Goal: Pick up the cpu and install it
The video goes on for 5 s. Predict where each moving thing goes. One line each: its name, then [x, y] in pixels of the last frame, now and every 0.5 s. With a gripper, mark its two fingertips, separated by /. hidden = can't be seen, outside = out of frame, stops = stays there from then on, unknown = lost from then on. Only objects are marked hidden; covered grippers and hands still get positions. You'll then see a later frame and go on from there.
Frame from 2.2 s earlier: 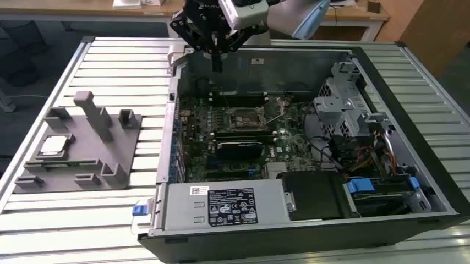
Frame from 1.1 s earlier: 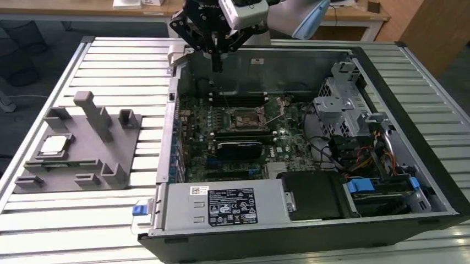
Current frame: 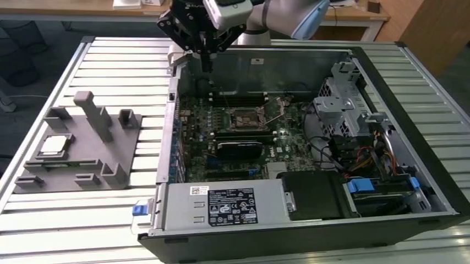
gripper: [209, 77]/[209, 77] [202, 77]/[201, 77] [194, 77]/[194, 77] [184, 78]/[184, 78] [174, 78]/[174, 78] [166, 78]/[166, 78] [159, 78]/[158, 78] [152, 77]/[151, 77] [145, 77]/[145, 77] [139, 76]/[139, 76] [133, 74]/[133, 74]

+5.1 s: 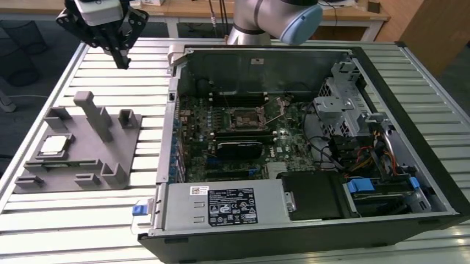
gripper: [132, 74]/[132, 74] [125, 75]/[124, 75] [118, 76]/[118, 76] [113, 77]/[112, 77] [108, 78]/[108, 78] [102, 80]/[102, 80] [96, 81]/[95, 81] [89, 83]/[88, 83] [82, 85]/[82, 85] [77, 87]/[76, 87] [72, 89]/[72, 89]

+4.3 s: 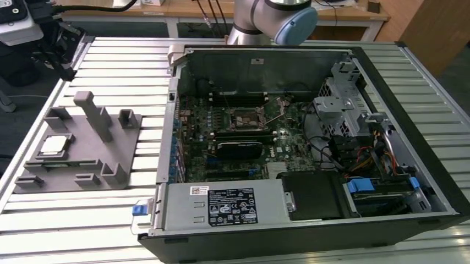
gripper: [79, 86]/[79, 86] [74, 88]/[73, 88] [70, 91]/[69, 91] [68, 95]/[68, 95] [67, 99]/[66, 99] [65, 103]/[65, 103] [64, 107]/[63, 107] [63, 110]/[62, 110] stops

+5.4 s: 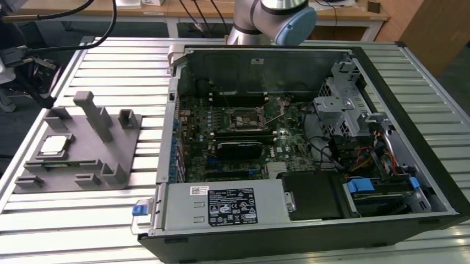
gripper: [60, 112]/[60, 112] [57, 114]/[57, 114] [56, 117]/[56, 117] [55, 121]/[55, 121] [55, 126]/[55, 126] [55, 129]/[55, 129] [57, 132]/[56, 132] [57, 134]/[57, 134] [57, 137]/[57, 137] [58, 139]/[57, 139] [59, 141]/[59, 141]

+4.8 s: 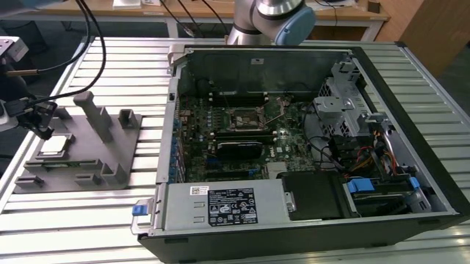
gripper: [58, 141]/[58, 140] [60, 143]/[60, 143] [61, 145]/[61, 145] [62, 146]/[62, 146] [63, 145]/[63, 145] [63, 146]/[62, 146] [62, 147]/[62, 147] [63, 147]/[61, 147] [67, 146]/[57, 147] [71, 146]/[52, 146] [73, 146]/[51, 146]

